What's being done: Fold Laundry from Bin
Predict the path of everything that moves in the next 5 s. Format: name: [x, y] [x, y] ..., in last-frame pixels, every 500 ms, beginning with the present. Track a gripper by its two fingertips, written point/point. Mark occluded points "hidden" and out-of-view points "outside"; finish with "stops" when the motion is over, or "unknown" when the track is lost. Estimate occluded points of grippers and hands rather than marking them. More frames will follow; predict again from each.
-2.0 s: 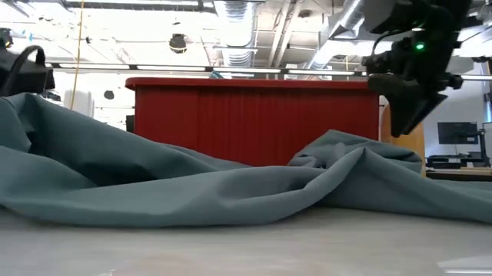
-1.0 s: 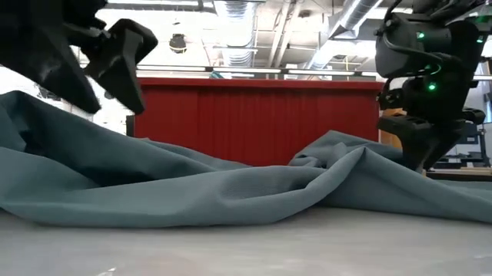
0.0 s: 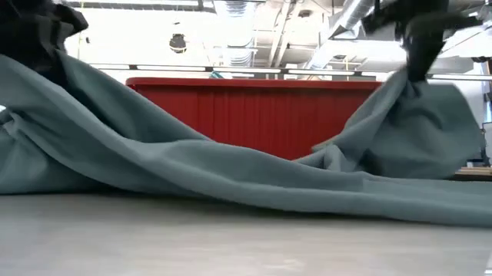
grey-green cloth garment: [227, 159] [238, 165] [258, 176] [258, 184] [260, 175] [265, 170] [243, 194] [238, 200] [238, 202] [238, 202] [244, 197]
robot's left gripper: [70, 97]/[70, 97] [3, 103]/[3, 103] outside outside outside outside outside outside outside outside outside
robot's right gripper: [413, 89]/[413, 88] [437, 86]/[436, 86] outside [485, 87]/[483, 86] [377, 58]/[376, 58] outside outside outside outside outside outside

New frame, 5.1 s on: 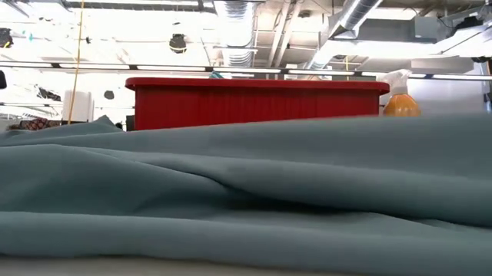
grey-green cloth garment: [246, 195] [244, 199] [241, 203] [240, 205] [240, 205] [240, 205] [241, 206] [248, 199] [251, 194] [248, 195] [244, 199]

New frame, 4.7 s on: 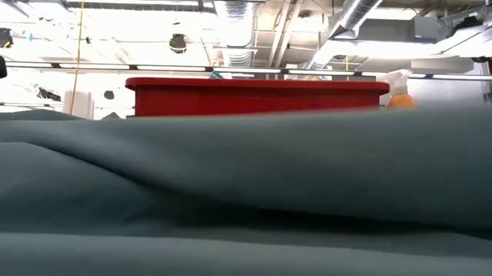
grey-green cloth garment: [246, 196] [242, 200] [238, 204] [234, 207] [233, 208] stops

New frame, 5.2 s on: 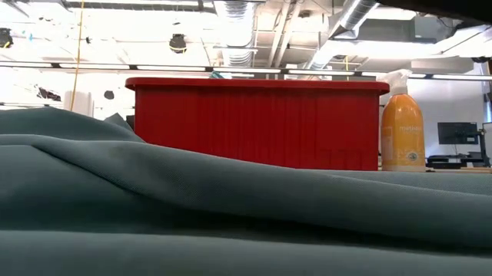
grey-green cloth garment: [231, 211] [231, 211] [231, 212] [231, 212] [232, 208] [237, 181] [242, 153] [242, 153] [244, 157] [254, 175] [269, 184]
robot's left gripper: outside [482, 68]/outside [269, 118]/[251, 141] [197, 153]/[185, 159] [262, 237]/[259, 265] outside outside [290, 6]/outside [66, 115]/[5, 98] outside [82, 63]/[49, 52]

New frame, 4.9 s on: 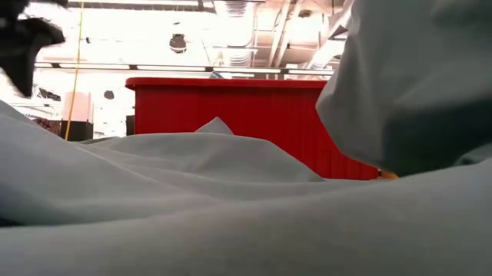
grey-green cloth garment: [269, 184] [269, 184] [269, 184] [269, 184] [236, 180] [195, 175] [154, 170] [140, 176] [138, 183] stops
robot's left gripper: [39, 86]/[3, 79] [198, 105]/[181, 105] [219, 163]/[210, 165] [204, 142]/[204, 142] [178, 76]/[178, 76] [135, 21]/[135, 20] [120, 31]/[120, 31] [121, 30]/[121, 30] [116, 35]/[116, 35] outside outside
robot's right gripper: outside outside outside outside outside outside outside outside [113, 6]/[126, 12] outside/[329, 16] [317, 124]/[318, 133]

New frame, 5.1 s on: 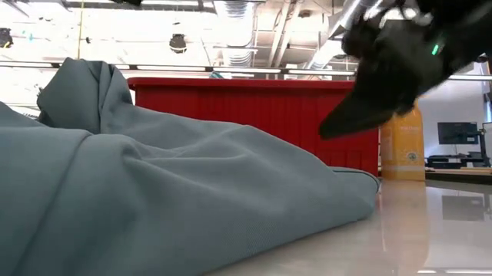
grey-green cloth garment: [138, 186] [138, 186] [171, 194] [181, 195] [196, 198] [196, 198] [192, 198] [187, 198] [179, 195] [166, 187] [158, 182]
robot's left gripper: [143, 3]/outside [143, 47]/[106, 34] [139, 54]/[102, 44] [145, 40]/[106, 21] [270, 44]/[260, 32] [345, 121]/[339, 120] [324, 158]/[317, 161] [305, 173]/[297, 176] [298, 196]/[298, 197] [297, 143]/[297, 143] [240, 168]/[240, 168]
robot's right gripper: [312, 147]/[314, 153] [298, 179]/[293, 187] [344, 182]/[323, 193] [340, 159]/[321, 184] [391, 162]/[358, 189] [388, 156]/[356, 184] [384, 170]/[355, 191] [387, 174]/[357, 193] [388, 174]/[358, 194] [393, 183]/[363, 200] [403, 199]/[374, 211]

